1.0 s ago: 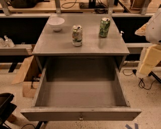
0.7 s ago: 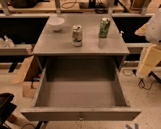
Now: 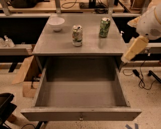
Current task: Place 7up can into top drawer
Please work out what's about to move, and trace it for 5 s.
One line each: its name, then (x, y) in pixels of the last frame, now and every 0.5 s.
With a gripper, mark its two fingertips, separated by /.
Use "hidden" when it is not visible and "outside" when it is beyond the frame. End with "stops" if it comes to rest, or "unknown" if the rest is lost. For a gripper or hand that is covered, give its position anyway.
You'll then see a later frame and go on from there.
silver 7up can: (77, 36) (77, 36) (77, 36) (77, 36) (77, 36) (77, 36) (77, 36) (77, 36) (75, 35) (75, 35) (72, 36)
robot gripper: (123, 60)/(128, 23) (109, 49)/(119, 20) (94, 42)/(108, 20) (86, 40)/(105, 19) (82, 47)/(99, 26) (74, 49)/(89, 30) (70, 46)/(83, 30) (68, 42)/(77, 30) (68, 38)/(73, 31) (67, 38)/(73, 31) (64, 40)/(70, 31)

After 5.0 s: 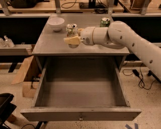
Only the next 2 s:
silver 7up can: (72, 36) (68, 49) (63, 69) (64, 73) (64, 77)
robot gripper: (64, 40)/(70, 31) (59, 54)/(66, 45) (55, 75)/(61, 66) (56, 79)/(62, 70) (57, 83)/(62, 74)

